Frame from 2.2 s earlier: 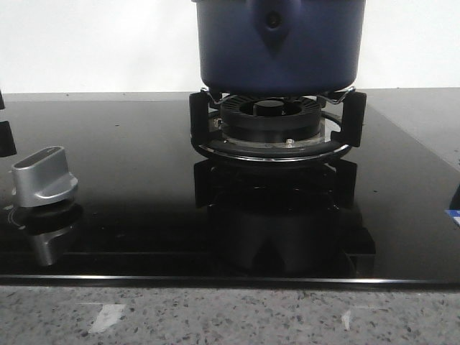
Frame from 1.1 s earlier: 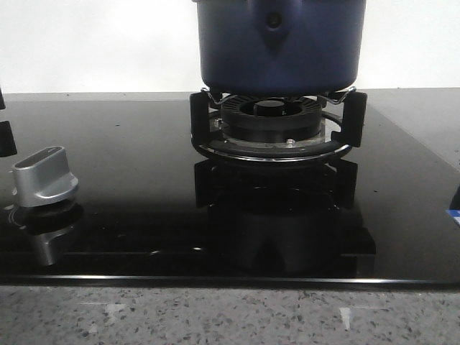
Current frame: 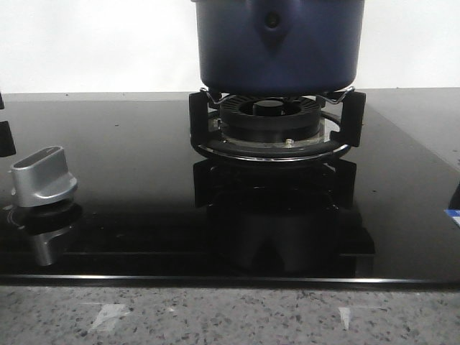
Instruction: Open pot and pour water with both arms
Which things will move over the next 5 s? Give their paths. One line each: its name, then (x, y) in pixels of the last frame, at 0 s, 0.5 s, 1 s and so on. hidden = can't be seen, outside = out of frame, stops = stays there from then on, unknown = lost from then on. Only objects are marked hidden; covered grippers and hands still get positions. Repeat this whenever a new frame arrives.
light blue bowl: hidden hidden hidden hidden hidden (457, 102) (457, 60) hidden hidden hidden hidden

